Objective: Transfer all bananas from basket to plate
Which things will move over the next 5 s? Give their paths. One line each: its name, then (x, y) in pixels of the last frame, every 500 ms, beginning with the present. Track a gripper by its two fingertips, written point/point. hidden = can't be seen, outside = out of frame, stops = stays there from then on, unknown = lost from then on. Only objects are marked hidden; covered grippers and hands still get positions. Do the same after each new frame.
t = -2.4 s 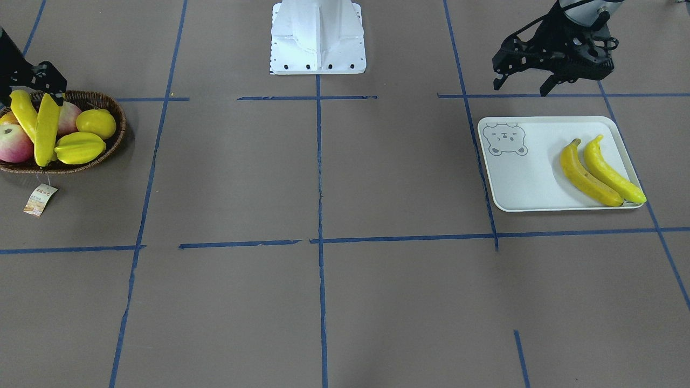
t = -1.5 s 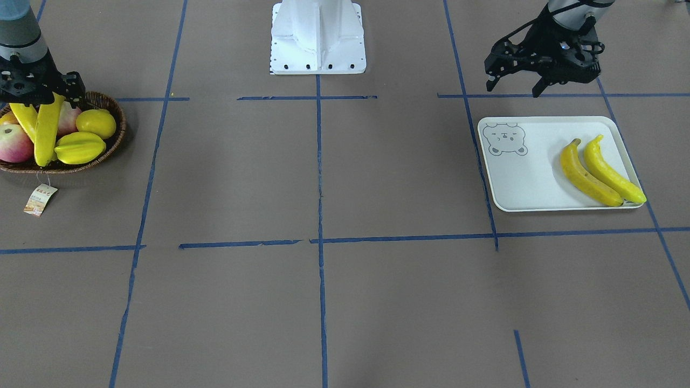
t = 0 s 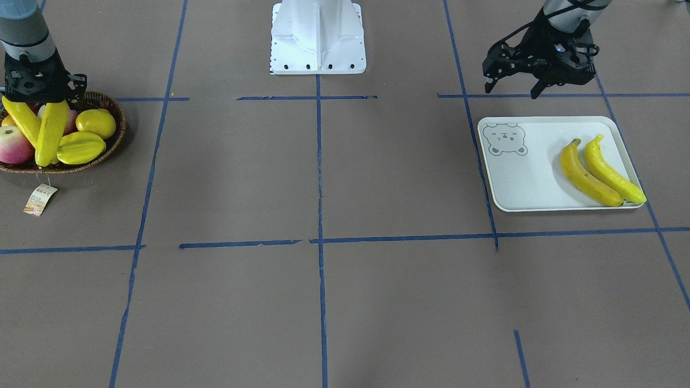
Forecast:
yellow banana: (51, 128) (62, 127) (82, 128) (103, 130) (135, 129) (172, 126) (229, 122) (275, 115) (301, 106) (306, 105) (307, 105)
robot's left gripper: (530, 97)/(488, 91) (527, 96)/(485, 90) (524, 96)/(482, 90) (500, 96)/(459, 89) (463, 95)/(423, 87) (418, 113)/(380, 103) (374, 122)/(336, 113) (351, 128)/(314, 122) (340, 130)/(303, 123) (325, 122)/(292, 115) (311, 120)/(285, 115)
robot's right gripper: (72, 106)/(53, 106) (86, 106)/(66, 106) (118, 109)/(101, 110) (139, 111)/(128, 115) (162, 104)/(154, 111) (205, 100)/(198, 107) (272, 100)/(263, 108) (319, 85)/(309, 93) (333, 78)/(322, 86) (336, 76)/(326, 85) (338, 75)/(327, 84)

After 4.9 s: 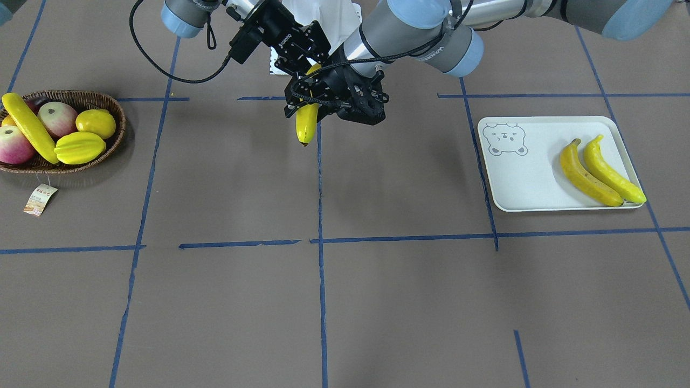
yellow banana: (307, 105) (308, 105) (309, 105) (319, 110) (347, 120) (394, 130) (441, 137) (490, 118) (512, 133) (533, 149) (548, 160)
robot's left gripper: (312, 120)/(285, 115) (305, 120)/(290, 117) (307, 121)/(293, 118) (313, 125)/(299, 123) (345, 147)/(333, 146) (398, 165)/(386, 168) (453, 153)/(439, 156) (499, 132)/(485, 138) (523, 142)/(513, 150) (551, 168)/(546, 177) (569, 180)/(564, 189)
robot's right gripper: (337, 75)/(327, 84) (338, 75)/(327, 84) (338, 74)/(324, 85) (339, 67)/(314, 87) (329, 67)/(301, 84) (286, 78)/(251, 82) (240, 90)/(200, 88) (209, 97)/(164, 93) stops

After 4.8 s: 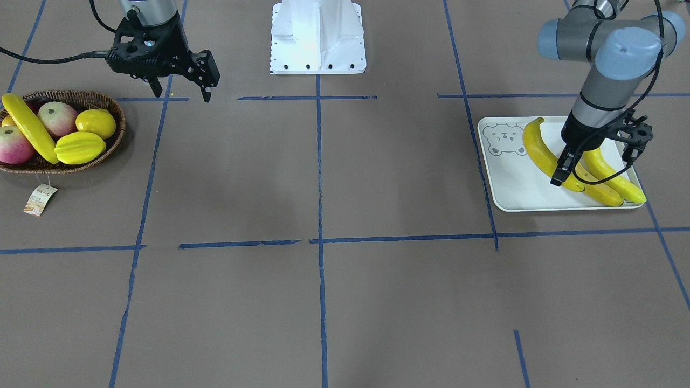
yellow banana: (544, 157) (552, 164) (559, 170) (565, 176) stops
robot's left gripper: (563, 177)/(558, 186) (573, 181)/(568, 191) (582, 183)/(577, 194) (594, 178)/(583, 201) (584, 169)/(566, 191) (571, 141)/(539, 153) (533, 118)/(496, 124) (519, 116)/(481, 120) (515, 116)/(478, 120) stops
robot's right gripper: (206, 99)/(161, 94) (206, 98)/(162, 94) (207, 98)/(163, 94) (208, 97)/(164, 93) (204, 97)/(159, 93) (183, 95)/(137, 91) (155, 93)/(107, 90) (120, 85)/(69, 85) (87, 85)/(37, 90) (56, 100)/(12, 112) (44, 102)/(1, 114)

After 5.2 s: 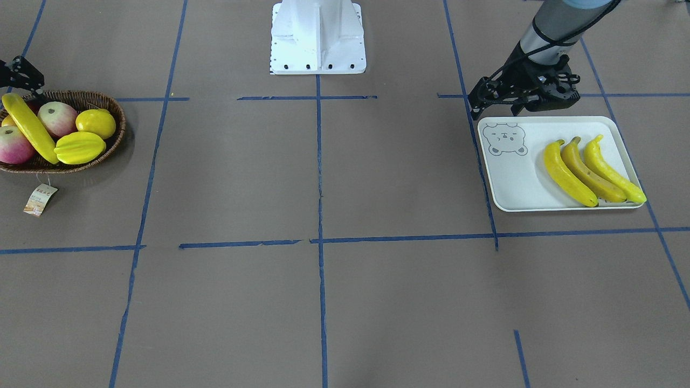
yellow banana: (30, 128) (30, 128) (30, 128) (31, 128) (31, 129) (32, 129) (32, 130) (31, 131) (31, 134) (32, 137) (75, 131)
robot's left gripper: (511, 113)/(474, 118) (510, 113)/(473, 118) (509, 113)/(473, 118) (508, 113)/(471, 118) (507, 113)/(470, 118) (507, 113)/(470, 118) (507, 113)/(470, 118) (506, 113)/(470, 117) (504, 113)/(467, 118) (490, 113)/(453, 115) (470, 109)/(432, 108)
robot's right gripper: (46, 102)/(4, 113) (44, 92)/outside (23, 96)/outside (28, 98)/outside (40, 98)/outside (38, 104)/(12, 114) (32, 109)/(14, 117) (27, 108)/(9, 115) (25, 107)/(5, 114) (48, 114)/(28, 119) (99, 107)/(82, 113)

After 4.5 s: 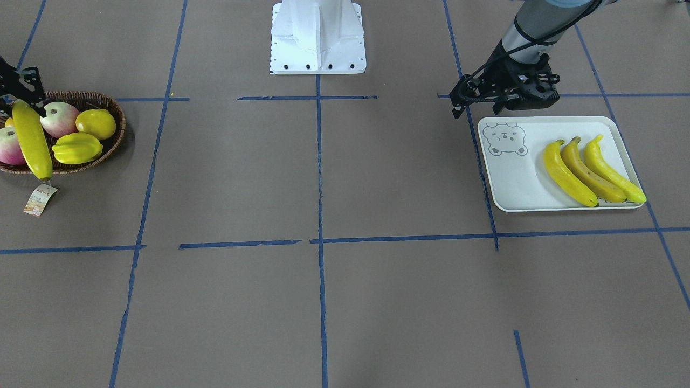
yellow banana: (31, 137) (74, 131) (128, 126) (204, 123) (245, 121) (263, 117) (275, 111) stops
robot's left gripper: (490, 113)/(453, 115) (471, 109)/(433, 108) (446, 107)/(407, 102) (403, 116)/(367, 110) (367, 127)/(333, 122) (335, 128)/(302, 123) (303, 123)/(269, 118) (289, 125)/(256, 121) (283, 126)/(259, 123) (280, 127)/(262, 125) (279, 127)/(265, 125)
robot's right gripper: (47, 114)/(27, 120) (97, 107)/(80, 113) (175, 99)/(160, 106) (234, 98)/(220, 105) (268, 99)/(256, 107) (289, 92)/(278, 101) (293, 90)/(282, 98) (298, 88)/(287, 97) (299, 88)/(288, 97) (299, 88)/(288, 97) (303, 84)/(286, 98)

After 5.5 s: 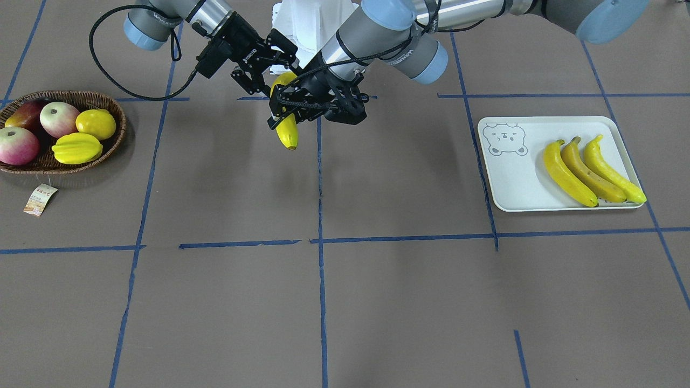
yellow banana: (285, 111) (321, 113) (358, 116) (394, 118) (429, 119) (478, 135) (530, 154) (545, 169) (553, 182) stops
robot's left gripper: (292, 134)/(278, 133) (329, 155)/(316, 156) (365, 160)/(352, 162) (394, 133)/(378, 136) (434, 133)/(418, 138) (501, 150)/(487, 160) (554, 175)/(547, 187) (571, 186)/(567, 198) (573, 197)/(571, 209) (571, 193)/(570, 206) (571, 178)/(567, 205)
robot's right gripper: (303, 80)/(278, 100) (290, 89)/(261, 105) (248, 92)/(214, 98) (206, 83)/(165, 82) (156, 84)/(110, 83) (112, 82)/(63, 84) stops

